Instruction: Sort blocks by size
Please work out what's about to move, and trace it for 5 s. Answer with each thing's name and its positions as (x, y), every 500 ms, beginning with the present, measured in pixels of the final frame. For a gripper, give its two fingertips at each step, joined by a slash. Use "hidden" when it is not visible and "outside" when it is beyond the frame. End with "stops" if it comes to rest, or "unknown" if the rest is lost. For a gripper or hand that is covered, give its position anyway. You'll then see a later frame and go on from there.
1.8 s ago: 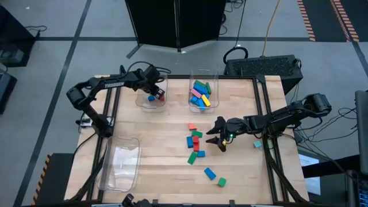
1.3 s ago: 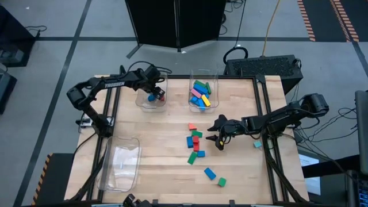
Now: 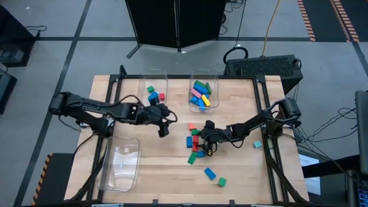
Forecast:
small red block: (195, 139) (195, 139) (195, 139) (195, 139) (198, 139) (197, 144) (195, 145) (194, 145) (195, 145) (187, 132) (170, 107)
robot's left gripper: (172, 112)/(175, 120) (178, 118)/(180, 127) (182, 122)/(184, 130) (183, 121)/(185, 130) (183, 121)/(185, 130) (193, 136)/(191, 145) (194, 142)/(191, 149) (196, 142)/(193, 149) (196, 144)/(195, 147) (189, 130)/(189, 133) (172, 103)/(173, 107)
robot's right gripper: (195, 145)/(197, 135) (195, 143)/(197, 133) (196, 147)/(197, 138) (195, 143)/(196, 137) (196, 142)/(197, 137) (196, 147)/(196, 141) (194, 152)/(193, 146) (192, 149)/(191, 143) (192, 149)/(191, 143) (191, 146)/(191, 137) (194, 145)/(194, 136)

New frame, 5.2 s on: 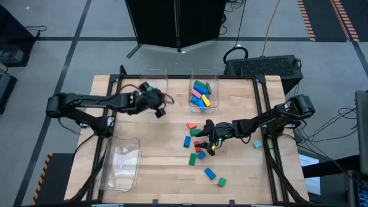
small red block: (163, 97) hidden hidden hidden (159, 104) stops
robot's left gripper: (162, 94)/(164, 97) (156, 91)/(158, 93) (156, 97)/(158, 98) (156, 99)/(158, 102) (153, 94)/(157, 99) (159, 88)/(163, 95) (176, 113)/(178, 121) (185, 134)/(186, 143) (188, 146)/(189, 155) (189, 151)/(189, 160) (189, 153)/(189, 161)
robot's right gripper: (195, 145)/(195, 136) (195, 145)/(195, 136) (195, 145)/(195, 136) (196, 145)/(196, 137) (197, 146)/(198, 137) (201, 147)/(201, 137) (205, 162)/(202, 152) (203, 165)/(200, 155) (204, 165)/(202, 155) (200, 166)/(199, 157) (200, 164)/(200, 159)

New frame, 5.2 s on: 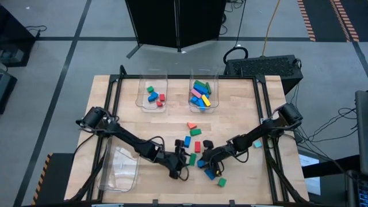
small blue block: (201, 163) (197, 164) (194, 162) (192, 157) (190, 152) (187, 147) (172, 116) hidden (153, 95) (153, 96) (150, 96)
robot's left gripper: (191, 156)/(190, 164) (194, 159)/(191, 166) (196, 160)/(193, 166) (197, 161)/(195, 166) (196, 161)/(195, 164) (190, 145)/(190, 148) (174, 114)/(175, 118) (162, 96)/(164, 98) (153, 89)/(155, 91) (149, 91)/(151, 93) (148, 92)/(152, 95)
robot's right gripper: (200, 166)/(199, 161) (196, 168)/(194, 163) (193, 165)/(191, 160) (193, 166)/(191, 161) (193, 166)/(191, 160) (194, 167)/(191, 159) stops

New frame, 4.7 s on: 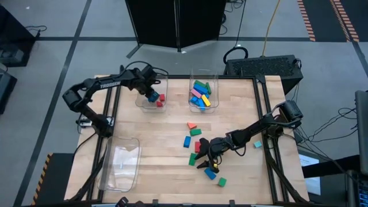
robot's left gripper: (149, 93)/(151, 94) (147, 90)/(152, 95) (149, 86)/(154, 91) (156, 99)/(161, 106) (168, 113)/(171, 121) (176, 125)/(179, 133) (181, 134)/(182, 142) (182, 135)/(183, 144) (182, 135)/(184, 144) (184, 133)/(186, 142) (188, 139)/(188, 149)
robot's right gripper: (197, 167)/(195, 160) (195, 165)/(194, 157) (206, 155)/(206, 147) (223, 152)/(224, 144) (234, 151)/(235, 143) (251, 147)/(250, 139) (257, 149)/(255, 140) (258, 149)/(256, 141) (258, 147)/(257, 142) (247, 149)/(246, 144) (214, 151)/(214, 145)

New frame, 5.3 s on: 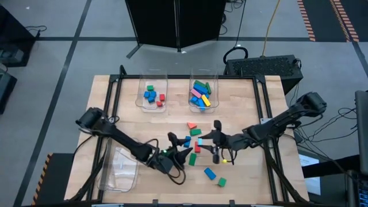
light blue block: (200, 141) (197, 141) (195, 141) (195, 141) (197, 142) (197, 142) (196, 143) (196, 144) (191, 136) (185, 126) (178, 116)
robot's left gripper: (191, 139)/(193, 148) (190, 135)/(194, 143) (190, 139)/(195, 146) (193, 141)/(196, 148) (197, 139)/(200, 145) (197, 138)/(199, 144) (198, 139)/(200, 145) (199, 140)/(200, 142) (185, 132)/(186, 133) (164, 114)/(166, 116) (180, 113)/(181, 116)
robot's right gripper: (199, 145)/(199, 139) (189, 144)/(189, 138) (188, 143)/(189, 137) (195, 143)/(195, 138) (196, 145)/(195, 139) (197, 146)/(195, 141) (196, 145)/(195, 140) (196, 145)/(195, 140) (198, 145)/(197, 139) (202, 142)/(202, 136) (202, 142)/(202, 136)

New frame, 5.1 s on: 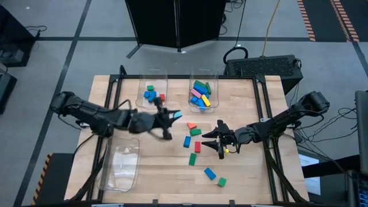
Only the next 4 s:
light blue block: (177, 114) hidden hidden hidden hidden (158, 94) hidden hidden (158, 94)
green rectangular block: (195, 132) (195, 132) (195, 132) (195, 132) (195, 132) (195, 132) (193, 132) (195, 136) (199, 139)
robot's left gripper: (181, 110)/(181, 113) (168, 94)/(170, 96) (157, 87)/(159, 88) (154, 88)/(156, 90) (153, 88)/(157, 91) (157, 77)/(163, 83) (162, 86)/(168, 94) (163, 95)/(168, 103) (164, 103)/(169, 112)
robot's right gripper: (202, 142)/(202, 137) (202, 143)/(203, 137) (200, 143)/(201, 137) (198, 143)/(199, 137) (196, 142)/(198, 133) (196, 132)/(198, 123) (189, 132)/(192, 122) (191, 133)/(194, 125) (200, 142)/(201, 133)

